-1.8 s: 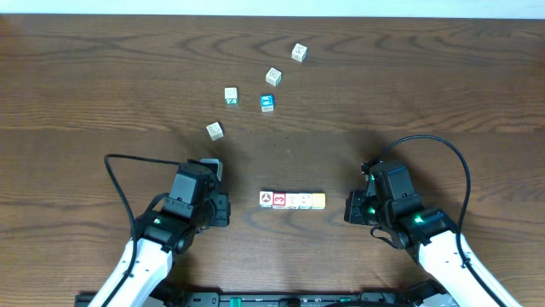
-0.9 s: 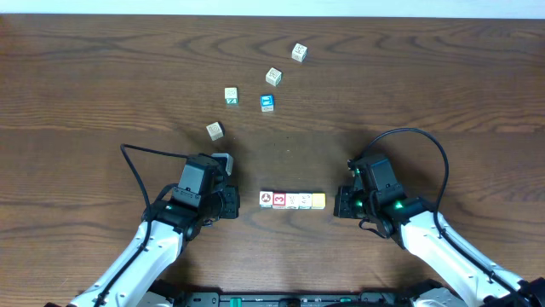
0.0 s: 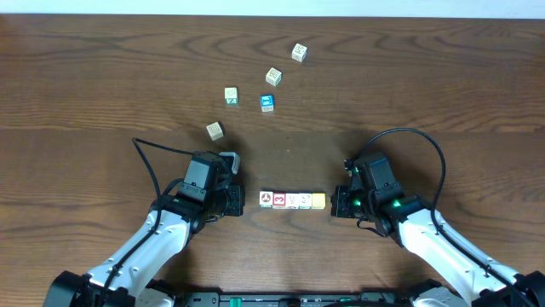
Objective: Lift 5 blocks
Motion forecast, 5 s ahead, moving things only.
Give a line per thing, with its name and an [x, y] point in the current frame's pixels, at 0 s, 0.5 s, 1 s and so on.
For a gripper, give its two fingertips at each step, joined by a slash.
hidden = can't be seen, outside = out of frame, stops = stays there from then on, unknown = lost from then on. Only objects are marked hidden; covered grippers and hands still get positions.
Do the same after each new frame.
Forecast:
robot's left gripper: [243, 193]/[244, 193] [250, 195]/[251, 195] [250, 196]/[252, 196] [252, 198]/[253, 199] [256, 196]/[257, 196] stops
robot's right gripper: [332, 200]/[332, 200] [323, 204]/[323, 204] [323, 204]/[323, 204] [323, 204]/[323, 204] [324, 203]/[324, 203] [324, 202]/[324, 202] [323, 199]/[323, 199] [323, 199]/[323, 199] [321, 199]/[321, 199] stops

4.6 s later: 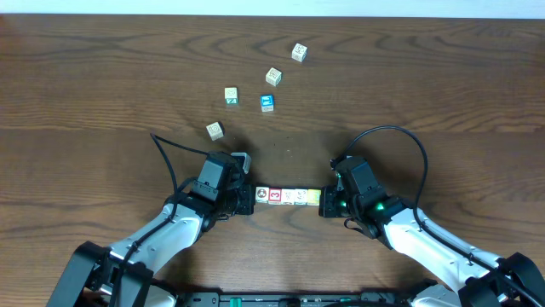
white block with faint letter: [288, 197] [288, 196] [286, 197] [287, 198] [287, 199] [287, 196] [286, 194] [286, 194] [284, 192] [283, 190] [282, 187]
white block with green side: [301, 197] [301, 196] [300, 198] [300, 199] [300, 200] [299, 198] [299, 196] [299, 197] [297, 194] [296, 191] [295, 187]
yellow-topped block: [314, 197] [313, 196] [313, 199] [313, 200] [313, 202] [312, 200] [312, 198] [311, 199] [310, 196] [308, 192] [308, 187]

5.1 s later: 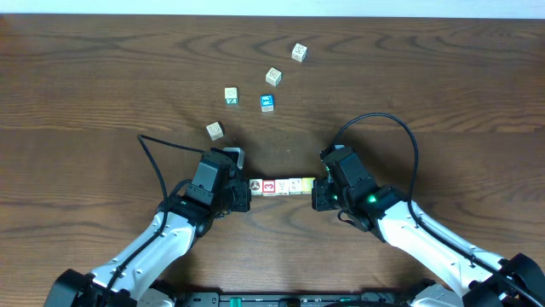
white block with ball picture: [255, 188] [256, 187] [256, 185] [255, 183] [255, 181] [255, 179] [257, 174] [255, 172] [256, 170] [256, 168] [256, 166]
block with red 3: [269, 188] [269, 187] [269, 185] [269, 184] [269, 181] [268, 179] [270, 175] [269, 173] [270, 172] stops
white block with faint letter: [282, 187] [283, 187] [282, 185] [282, 183] [282, 181] [282, 178] [284, 175] [283, 173] [283, 172] stops
white block with green side: [295, 186] [295, 186] [295, 184] [295, 182] [295, 180] [295, 177] [298, 175] [297, 172] stops
yellow-topped block: [308, 186] [309, 186] [309, 184] [308, 182] [308, 179] [308, 177] [311, 176] [310, 172] stops
robot's left gripper: [249, 186]/[250, 186] [249, 186]/[250, 186] [250, 182]/[251, 182] [249, 182]/[250, 182] [250, 178]/[251, 178] [248, 178]/[250, 178] [249, 171]/[250, 171] [249, 172]/[250, 172] [249, 169]/[250, 169] [249, 163]/[251, 163] [248, 162]/[249, 163]
robot's right gripper: [315, 188]/[315, 188] [315, 188]/[315, 188] [315, 188]/[315, 188] [315, 184]/[315, 184] [316, 185]/[316, 185] [315, 178]/[315, 178] [316, 178]/[316, 178] [316, 173]/[316, 173] stops

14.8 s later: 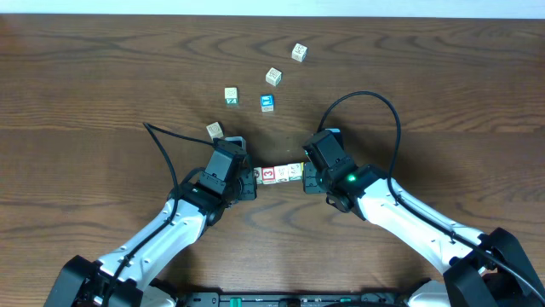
robot's left gripper: [250, 176]/[251, 176] [249, 177]/[251, 177] [249, 178]/[250, 178] [249, 178]/[251, 178] [250, 178]/[251, 178] [252, 181]/[254, 181] [252, 181]/[253, 181] [249, 186]/[250, 186] [245, 188]/[248, 188] [244, 188]/[247, 188] [239, 186]/[246, 186]

